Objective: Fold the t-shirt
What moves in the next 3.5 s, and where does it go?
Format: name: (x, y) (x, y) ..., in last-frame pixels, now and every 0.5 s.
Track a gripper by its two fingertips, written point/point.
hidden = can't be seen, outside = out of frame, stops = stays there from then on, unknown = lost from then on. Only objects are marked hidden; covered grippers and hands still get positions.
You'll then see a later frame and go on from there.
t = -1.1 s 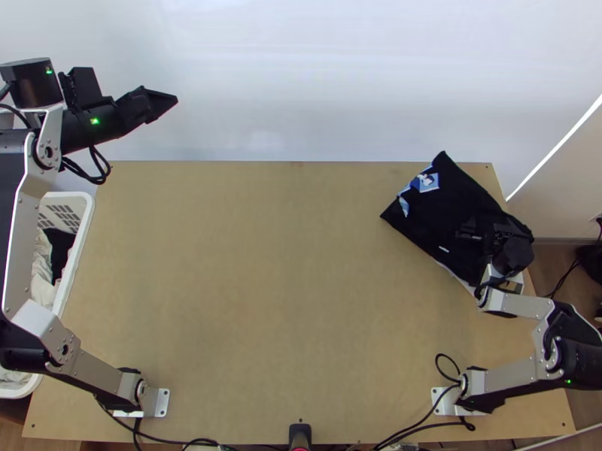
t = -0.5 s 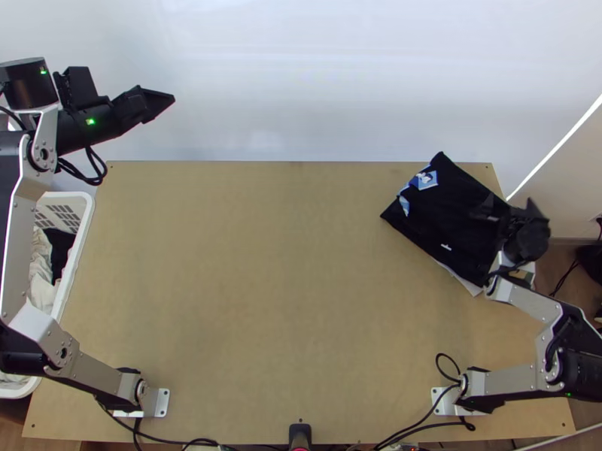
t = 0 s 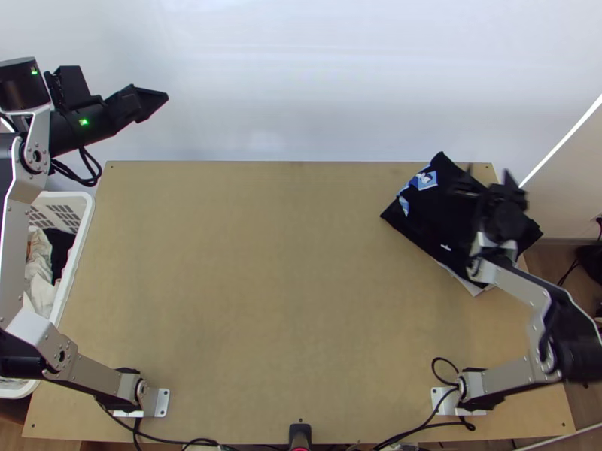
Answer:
robot's left gripper: (153, 110)/(177, 99) (133, 115)/(160, 103) (96, 105)/(135, 97) (6, 179)/(56, 168) outside/(51, 246) (83, 269)/(124, 262) (108, 280)/(144, 274) (110, 282)/(146, 276)
robot's right gripper: (470, 162)/(508, 168) (436, 173)/(470, 175) (501, 128)/(549, 136) (594, 200)/outside (515, 263)/(575, 262) (441, 263)/(481, 258) (427, 274)/(464, 268) (427, 274)/(464, 269)

